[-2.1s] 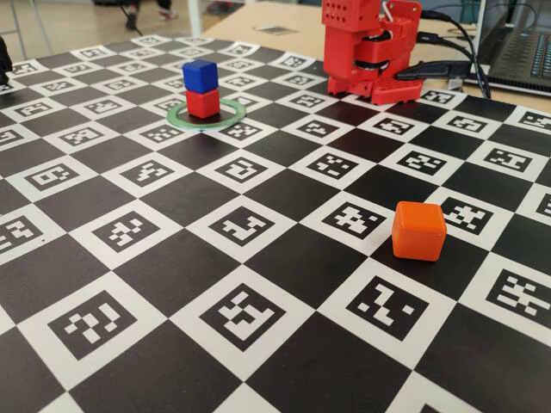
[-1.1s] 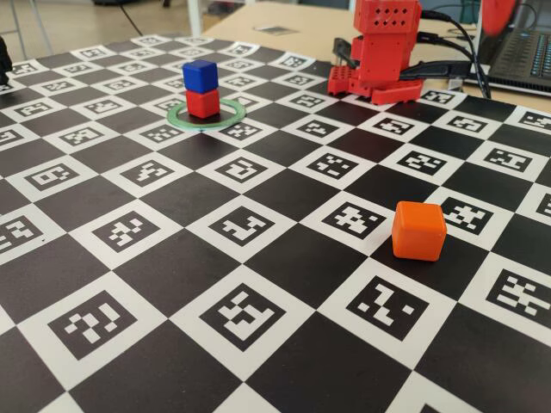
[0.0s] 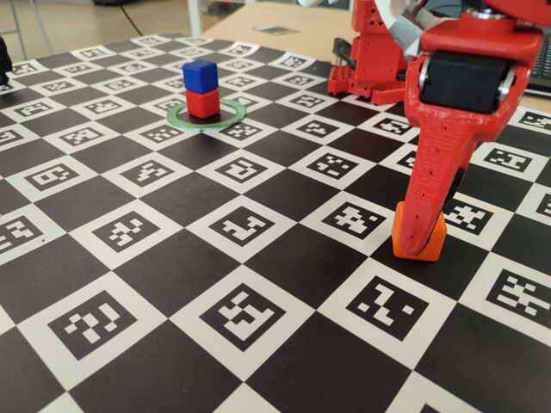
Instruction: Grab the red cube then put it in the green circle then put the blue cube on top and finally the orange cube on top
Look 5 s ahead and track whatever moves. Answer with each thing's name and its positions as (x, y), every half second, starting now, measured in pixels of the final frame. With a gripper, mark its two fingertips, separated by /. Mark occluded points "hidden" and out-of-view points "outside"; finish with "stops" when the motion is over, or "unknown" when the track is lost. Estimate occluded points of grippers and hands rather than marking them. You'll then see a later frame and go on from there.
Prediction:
orange cube: (419, 231) (419, 231) (419, 231) (419, 231) (419, 231) (419, 231) (419, 231) (418, 223) (399, 145) hidden hidden
red robot gripper: (412, 256)/(428, 211) (413, 267)/(425, 217) (414, 278)/(423, 224) (424, 285)/(424, 225) (437, 288)/(424, 224) (441, 288)/(420, 224) (431, 272)/(419, 224) (426, 252)/(418, 220) (409, 174)/(402, 146) outside outside

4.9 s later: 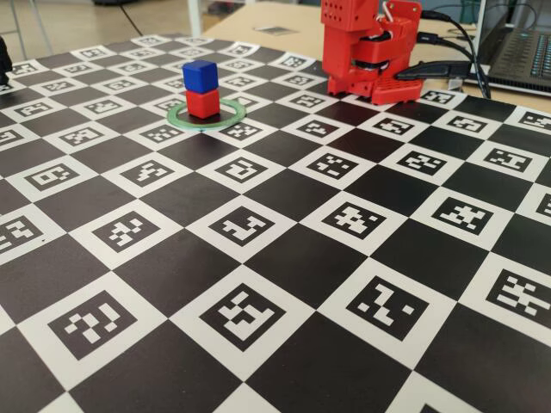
orange cube: hidden hidden (203, 1) (195, 9) (186, 18) (189, 27) (191, 32) (192, 34) (194, 39) (196, 45) (199, 50)
red robot gripper: outside outside (190, 8)/(218, 0) (183, 17)/(212, 9) (175, 27)/(204, 19) (177, 36)/(207, 28) (179, 41)/(208, 34) (180, 43)/(209, 35) (182, 48)/(212, 40) (184, 54)/(213, 45) (186, 59)/(215, 51)

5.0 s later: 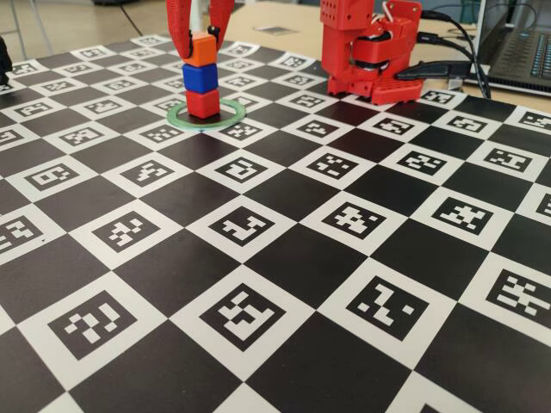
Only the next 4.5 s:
red robot gripper: (186, 59)/(215, 51) (177, 60)/(215, 51) (158, 57)/(217, 50) outside outside outside (277, 66)/(276, 63) (289, 105)/(284, 105) (297, 119)/(291, 121) (303, 117)/(296, 119)

